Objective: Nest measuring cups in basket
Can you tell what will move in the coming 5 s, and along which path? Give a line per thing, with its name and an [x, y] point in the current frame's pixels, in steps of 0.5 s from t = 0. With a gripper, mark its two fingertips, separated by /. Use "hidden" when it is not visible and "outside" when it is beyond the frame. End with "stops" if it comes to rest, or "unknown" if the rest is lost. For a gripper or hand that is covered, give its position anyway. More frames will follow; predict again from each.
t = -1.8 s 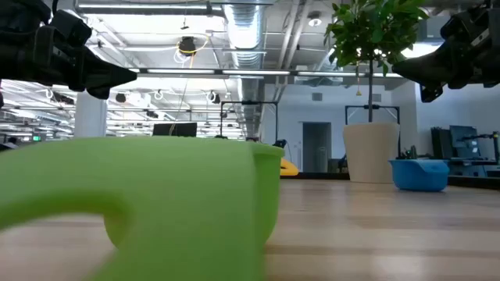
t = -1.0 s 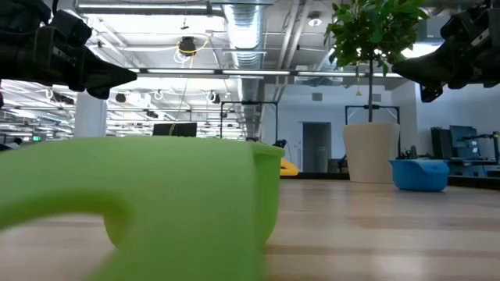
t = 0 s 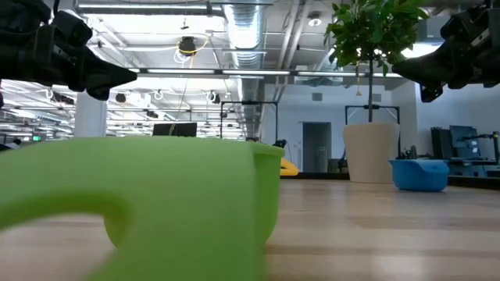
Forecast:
blue measuring cup: [420, 175] [420, 175] [420, 175] [420, 175] [420, 175] [420, 175] [420, 175] [420, 175] [391, 164] [351, 148] [301, 120]
robot's left gripper: [135, 79]/[135, 79] [137, 79]/[137, 79] [136, 92]/[135, 89] [153, 85]/[153, 82] [197, 85]/[203, 79] [210, 90]/[220, 84] [234, 109]/[244, 101] [234, 115]/[244, 108] [233, 117]/[243, 110] [252, 97]/[263, 88] [275, 76]/[288, 72]
robot's right gripper: [392, 73]/[391, 75] [393, 51]/[391, 53] [393, 38]/[392, 40] [385, 73]/[385, 75] [387, 100]/[387, 102] [386, 107]/[388, 110] [391, 125]/[397, 130] [419, 147]/[427, 148] [422, 168]/[426, 167] [349, 130]/[349, 130] [304, 102]/[305, 102]

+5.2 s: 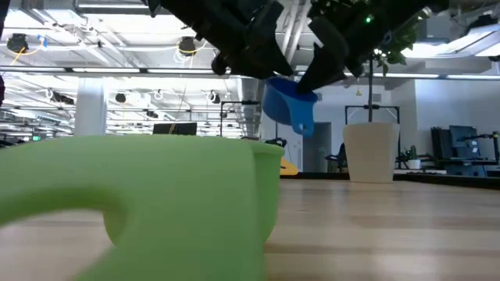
blue measuring cup: [289, 105] [282, 101] [269, 108] [249, 126] [241, 149] hidden hidden hidden hidden hidden hidden
robot's left gripper: [277, 80]/[289, 75] [269, 94]/[276, 92] [263, 103]/[263, 103] [230, 127]/[230, 127] [225, 152]/[227, 152] [221, 134]/[229, 133] [216, 99]/[224, 91] [183, 117]/[193, 102] [205, 120]/[218, 112] [216, 149]/[227, 146] [220, 167]/[229, 166]
robot's right gripper: [298, 90]/[298, 91] [292, 81]/[292, 81] [286, 72]/[290, 74] [297, 70]/[306, 69] [298, 67]/[306, 67] [307, 79]/[315, 78] [318, 93]/[324, 95] [326, 88]/[333, 94] [329, 95]/[336, 98] [344, 116]/[350, 115] [347, 116]/[354, 115]

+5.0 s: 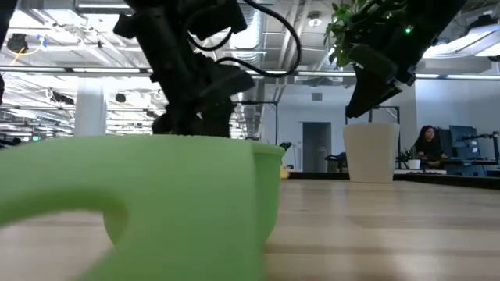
yellow measuring cup: [247, 173] hidden [238, 119] [246, 130] [246, 144] hidden hidden hidden hidden hidden hidden
robot's left gripper: [220, 167]/[229, 166] [226, 161]/[226, 161] [229, 116]/[230, 116] [231, 129]/[233, 129] [228, 137]/[231, 137] [227, 143]/[234, 143] [227, 142]/[230, 142] [255, 125]/[256, 125] [235, 146]/[235, 146] [238, 152]/[238, 152] [240, 155]/[240, 155]
robot's right gripper: [347, 116]/[354, 115] [365, 127]/[371, 125] [364, 122]/[370, 120] [355, 119]/[362, 117] [347, 119]/[355, 117] [334, 120]/[342, 121] [328, 109]/[334, 110] [327, 84]/[334, 87] [286, 128]/[288, 128] [278, 150]/[278, 150] [273, 154]/[273, 154]

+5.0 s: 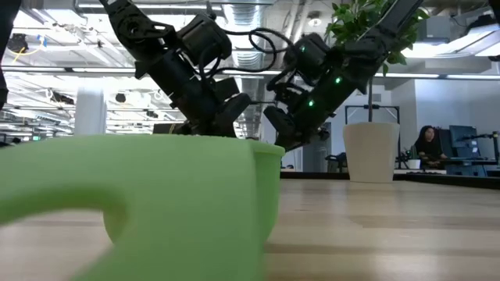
green measuring cup: [156, 201] [156, 201] [156, 201] [156, 201] [156, 201] [156, 201] [156, 201] [156, 201] [156, 201] [156, 201] [145, 158]
robot's left gripper: [240, 155]/[240, 155] [239, 158]/[239, 158] [235, 156]/[235, 156] [207, 123]/[207, 123] [198, 90]/[198, 90] [235, 99]/[238, 97] [247, 102]/[256, 93] [261, 114]/[272, 103] [180, 147]/[187, 132] [169, 159]/[178, 138] [167, 174]/[169, 172]
robot's right gripper: [273, 154]/[273, 154] [266, 162]/[266, 162] [276, 151]/[277, 151] [288, 97]/[289, 97] [325, 108]/[326, 108] [384, 61]/[381, 65] [407, 40]/[401, 47] [410, 57]/[405, 64] [414, 70]/[409, 78] [420, 64]/[401, 91] [419, 68]/[402, 92]

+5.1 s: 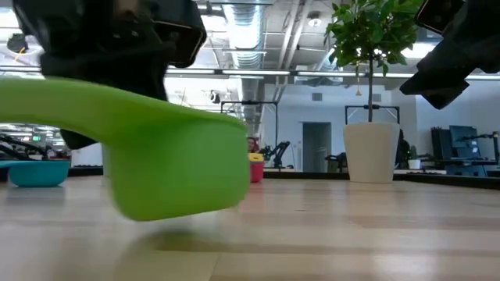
green measuring cup: [142, 147] [237, 117] [255, 119] [247, 133] [247, 147] [246, 158] stops
teal measuring cup: [36, 173] [36, 173] [36, 173] [36, 173] [36, 173] [36, 173] [36, 173] [36, 173] [36, 173] [36, 173] [54, 167]
robot's left gripper: [177, 173]/[178, 173] [226, 112]/[226, 112] [247, 110]/[247, 110] [234, 131]/[234, 131] [229, 140]/[233, 140] [230, 135]/[239, 133] [186, 122]/[192, 123] [66, 136]/[69, 141] [50, 139]/[58, 139] [47, 149]/[51, 155] [45, 169]/[46, 173]
robot's right gripper: [419, 69]/[403, 91] [415, 81]/[406, 93] [399, 87]/[396, 94] [399, 95]/[396, 101] [394, 95]/[392, 100] [388, 97]/[386, 102] [387, 127]/[386, 131] [384, 122]/[382, 125] stops

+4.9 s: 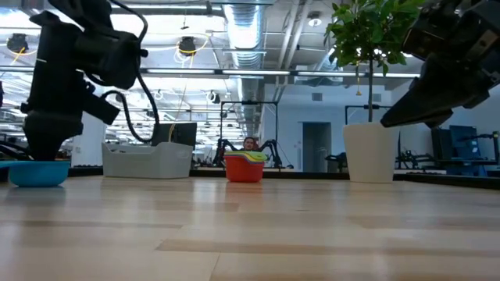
teal measuring cup: [36, 173] [128, 143] [187, 133] [236, 128] [251, 137] [252, 155] [252, 155] [252, 155] [248, 156] stops
robot's left gripper: [43, 165]/[43, 170] [104, 156]/[105, 156] [209, 86]/[210, 86] [229, 124]/[229, 124] [235, 139]/[236, 138] [233, 147]/[239, 146] [229, 131]/[236, 132] [206, 125]/[212, 127] [162, 109]/[166, 113] [63, 94]/[66, 98] outside
robot's right gripper: [385, 120]/[383, 124] [385, 120]/[383, 124] [378, 121]/[377, 125] [381, 126]/[379, 130] [380, 125]/[379, 129] [376, 126]/[375, 130] [325, 124]/[326, 126] [285, 158]/[286, 158] [268, 158]/[269, 158] [276, 138]/[277, 139] [284, 123]/[285, 125]

